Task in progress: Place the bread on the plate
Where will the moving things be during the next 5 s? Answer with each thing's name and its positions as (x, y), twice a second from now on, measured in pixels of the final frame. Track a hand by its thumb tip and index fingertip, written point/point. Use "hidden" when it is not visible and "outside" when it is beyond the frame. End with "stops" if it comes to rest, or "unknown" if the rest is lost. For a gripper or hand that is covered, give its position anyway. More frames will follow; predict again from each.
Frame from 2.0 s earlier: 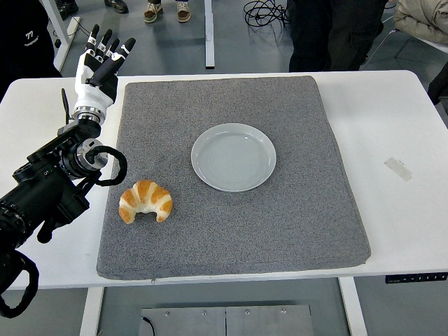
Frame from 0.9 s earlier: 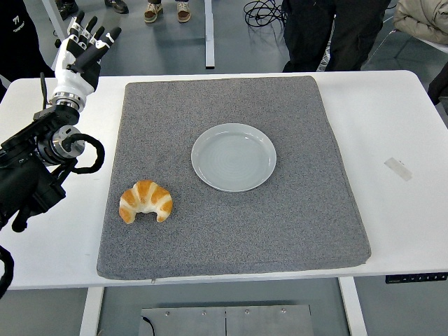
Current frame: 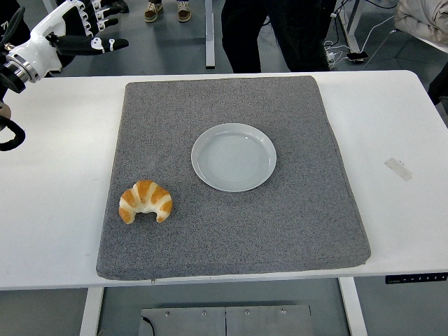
five-fingered robot hand: (128, 43)/(115, 0) (136, 88)/(139, 12) (139, 137)/(147, 65) (129, 179)/(149, 109) (136, 199)/(159, 132) (132, 211)/(158, 147) (135, 215)/(160, 151) (141, 221)/(165, 158) (145, 220)/(167, 161) (155, 209)/(170, 158) (152, 212)/(171, 164)

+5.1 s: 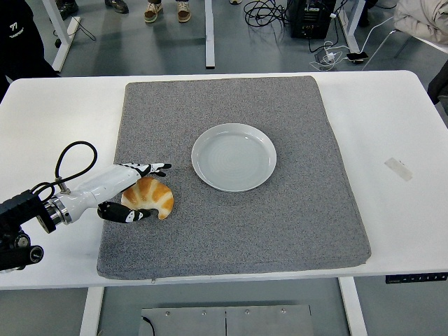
croissant bread: (147, 197) (146, 194) (149, 181) (154, 141) (179, 121) (212, 132) (220, 149) (227, 159) (225, 160) (224, 156) (224, 155)
five-fingered robot hand: (150, 213)/(171, 165) (153, 208)/(169, 185) (156, 194)/(172, 171) (161, 154)/(178, 131) (186, 131)/(202, 110) (218, 143)/(236, 123) (225, 158)/(242, 140) (232, 168)/(249, 150) (230, 169)/(246, 150) (224, 172)/(250, 124) (231, 166)/(253, 108)

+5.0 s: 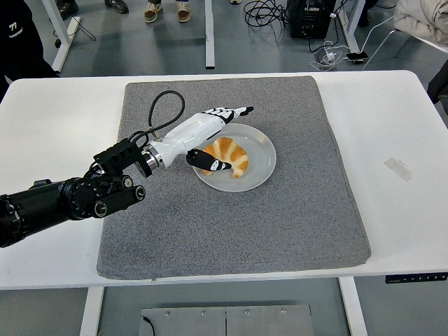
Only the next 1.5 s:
five-fingered robot hand: (231, 166)/(253, 108) (220, 99)/(212, 31) (202, 60)/(164, 11) (155, 39)/(111, 14)

